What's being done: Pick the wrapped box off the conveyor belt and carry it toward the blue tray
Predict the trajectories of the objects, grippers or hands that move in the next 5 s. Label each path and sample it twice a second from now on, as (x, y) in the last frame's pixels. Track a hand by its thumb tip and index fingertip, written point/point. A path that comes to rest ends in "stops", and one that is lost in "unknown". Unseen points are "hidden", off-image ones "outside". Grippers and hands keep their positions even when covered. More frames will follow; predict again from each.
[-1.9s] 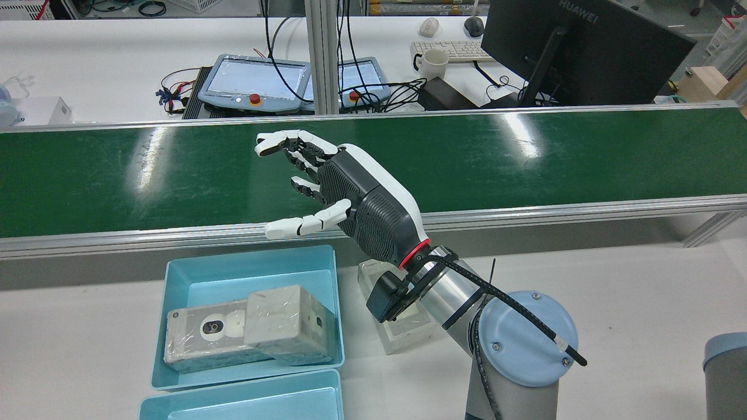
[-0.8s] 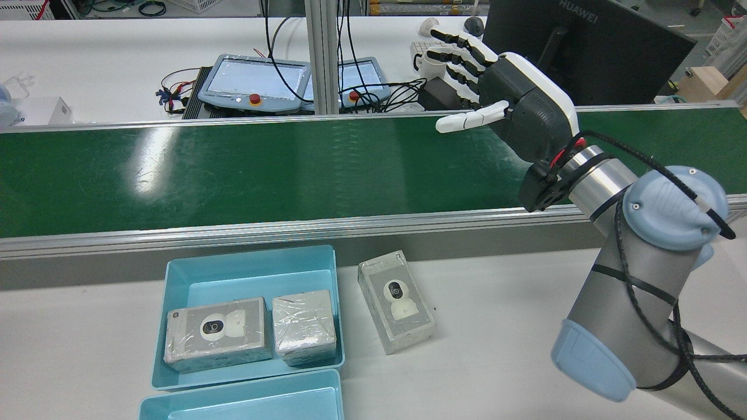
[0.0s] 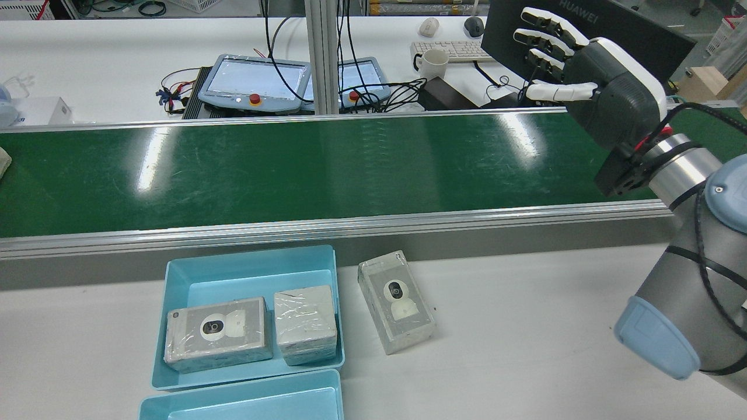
white wrapped camera box: (1, 161) (8, 155) (16, 149) (28, 144) (43, 142) (58, 140) (81, 139) (104, 138) (129, 137) (154, 136) (177, 135)
black and white robot hand: (528, 91)/(521, 15) (523, 90)/(516, 14) (501, 98)/(495, 20) (467, 105)/(462, 27) (479, 90)/(472, 13) (487, 88)/(482, 11) (480, 93)/(476, 18) (464, 95)/(465, 22) (466, 97)/(466, 25) (470, 98)/(469, 29) (470, 99)/(468, 32)

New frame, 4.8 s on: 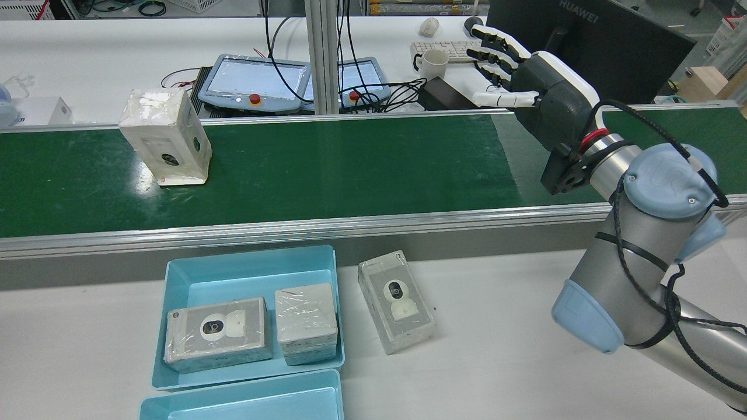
white wrapped camera box: (167, 135) (188, 135) (210, 134) (233, 133) (255, 133) (276, 132) (297, 131) (319, 130) (341, 129) (363, 128) (384, 127)
grey wrapped camera box: (306, 323) (306, 323) (266, 324) (162, 328) (93, 330) hidden hidden hidden hidden hidden hidden
metal reacher claw tool: hidden hidden (8, 356) (25, 356) (39, 357) (52, 359) (83, 354) hidden hidden hidden hidden
black and white robot hand: (473, 99)/(470, 30) (468, 100)/(466, 34) (464, 101)/(464, 38) (464, 103)/(464, 42) (462, 106)/(464, 45) (456, 112)/(461, 46) (451, 118)/(457, 48) (439, 122)/(445, 52) (428, 122)/(434, 54) (418, 122)/(423, 56) (411, 128)/(415, 64)

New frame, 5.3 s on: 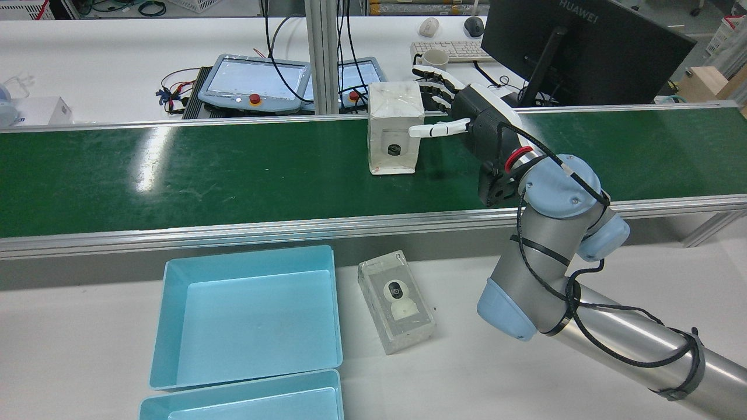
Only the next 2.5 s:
white wrapped camera box: (394, 127) (416, 126) (408, 133) (383, 142) (327, 181) (268, 273)
black and white robot hand: (410, 132)/(412, 70) (407, 128)/(405, 80) (404, 128)/(404, 87) (387, 132)/(389, 88) (328, 181)/(332, 124) (271, 232)/(272, 139)

